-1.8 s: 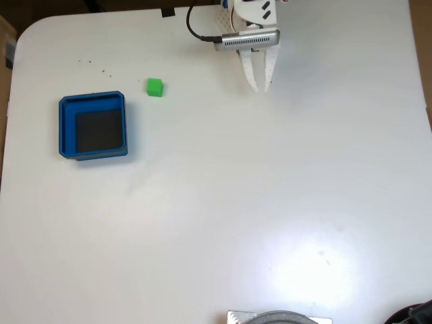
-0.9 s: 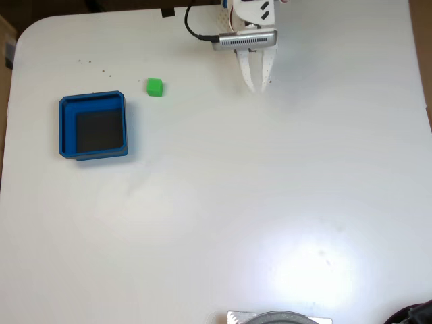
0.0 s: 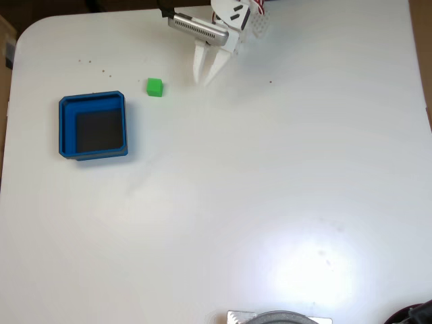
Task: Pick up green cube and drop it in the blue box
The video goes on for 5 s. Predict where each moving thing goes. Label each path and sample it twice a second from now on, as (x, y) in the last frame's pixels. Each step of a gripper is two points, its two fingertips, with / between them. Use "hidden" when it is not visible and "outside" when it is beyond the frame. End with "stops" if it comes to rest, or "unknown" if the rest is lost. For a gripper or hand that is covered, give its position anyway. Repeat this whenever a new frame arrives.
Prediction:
white robot gripper: (196, 83)/(205, 85) (183, 74)/(191, 76) (170, 64)/(176, 67) (157, 55)/(161, 58) (156, 57)/(161, 61) (149, 61)/(154, 66) (141, 72)/(145, 79) (142, 78)/(147, 86) (153, 67)/(159, 75) (154, 67)/(160, 75) (154, 72)/(159, 81)

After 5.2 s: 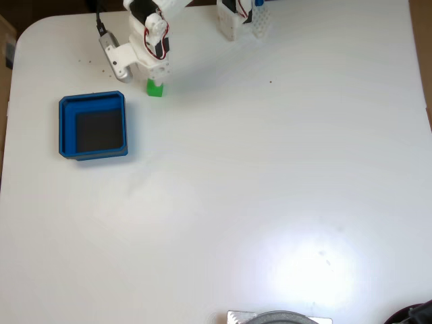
white robot gripper: (153, 76)/(158, 86) (151, 73)/(153, 84) (151, 71)/(152, 84) (151, 69)/(151, 83) (151, 67)/(151, 82) (152, 65)/(151, 83) (152, 74)/(151, 94) (154, 76)/(153, 97) stops

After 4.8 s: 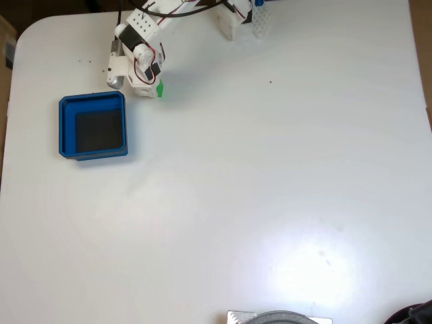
green cube: (155, 87) (155, 87) (155, 87) (155, 88) (152, 89) (143, 83) (132, 74) (122, 78) (111, 88) (99, 103) (90, 115)
white robot gripper: (156, 78)/(155, 97) (156, 78)/(155, 98) (156, 79)/(155, 98) (156, 82)/(155, 98) (153, 83)/(152, 97) (145, 77)/(144, 91) (133, 67)/(134, 80) (123, 70)/(128, 84) (113, 80)/(120, 93) (100, 95)/(106, 109) (91, 107)/(97, 121)

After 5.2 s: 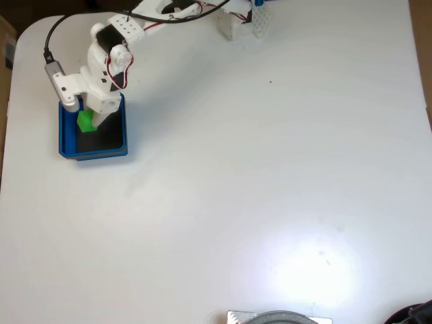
green cube: (88, 121) (84, 124) (89, 132) (97, 144) stops
white robot gripper: (88, 113)/(95, 126) (86, 116)/(92, 130) (84, 115)/(92, 130) (85, 106)/(94, 123) (91, 87)/(100, 106) (114, 57)/(124, 72) (145, 38)/(153, 46) (159, 50)/(167, 55) (169, 68)/(178, 72) (210, 90)/(222, 91) (244, 95)/(257, 95)

